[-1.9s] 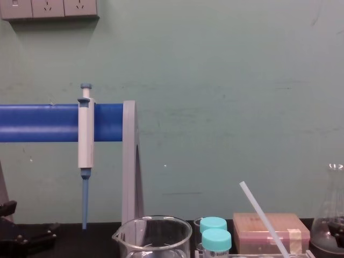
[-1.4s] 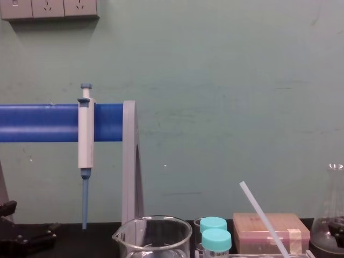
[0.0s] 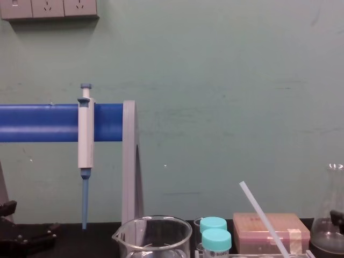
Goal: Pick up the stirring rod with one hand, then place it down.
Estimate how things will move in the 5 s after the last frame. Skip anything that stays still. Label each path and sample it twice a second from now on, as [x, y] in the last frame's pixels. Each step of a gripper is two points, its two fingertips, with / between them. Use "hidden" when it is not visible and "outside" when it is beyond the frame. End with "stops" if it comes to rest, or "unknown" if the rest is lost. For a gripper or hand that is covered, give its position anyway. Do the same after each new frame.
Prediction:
translucent white stirring rod: [278, 242] [278, 242] [278, 242] [278, 242] [278, 242] [278, 242] [278, 242] [285, 223] [292, 198] [300, 174] [303, 137]
right black gripper: [332, 217]/[343, 200] [305, 196]/[334, 185] [275, 215]/[301, 198] [248, 231]/[271, 211] [243, 235]/[265, 215] [244, 232]/[261, 216] [251, 227]/[258, 220] [261, 202]/[266, 198] [271, 172]/[276, 168] [282, 142]/[286, 138] [286, 105]/[291, 101]

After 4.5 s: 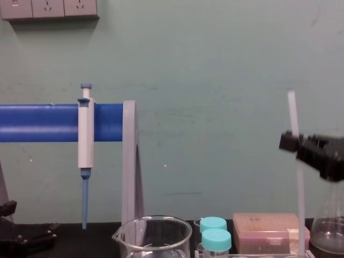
translucent white stirring rod: [300, 174] [303, 137] [305, 99] [304, 104] [303, 106] [304, 107] [304, 107] [302, 109] [302, 111] [301, 130] [299, 153]
right black gripper: [282, 142]/[286, 138] [286, 105]/[291, 101] [290, 68]/[296, 64] [288, 72]/[293, 69] [287, 75]/[293, 72] [288, 76]/[293, 72] [288, 76]/[293, 73] [286, 78]/[291, 75] [286, 79]/[291, 76] [283, 97]/[289, 95] [280, 120]/[285, 117]

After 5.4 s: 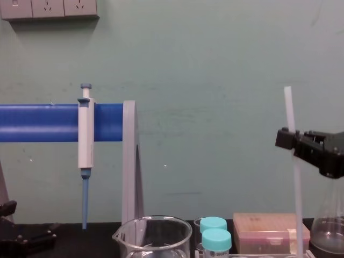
translucent white stirring rod: [297, 172] [295, 197] [294, 222] [293, 237] [290, 239] [283, 240] [281, 241] stops
right black gripper: [278, 139]/[283, 135] [276, 166]/[281, 162] [275, 192]/[279, 189] [273, 209]/[278, 206] [270, 211]/[278, 205] [277, 208]/[291, 199] [306, 199]/[321, 188] [330, 197]/[343, 184] [331, 213]/[343, 197] [331, 210]/[343, 195] [331, 210]/[343, 194]

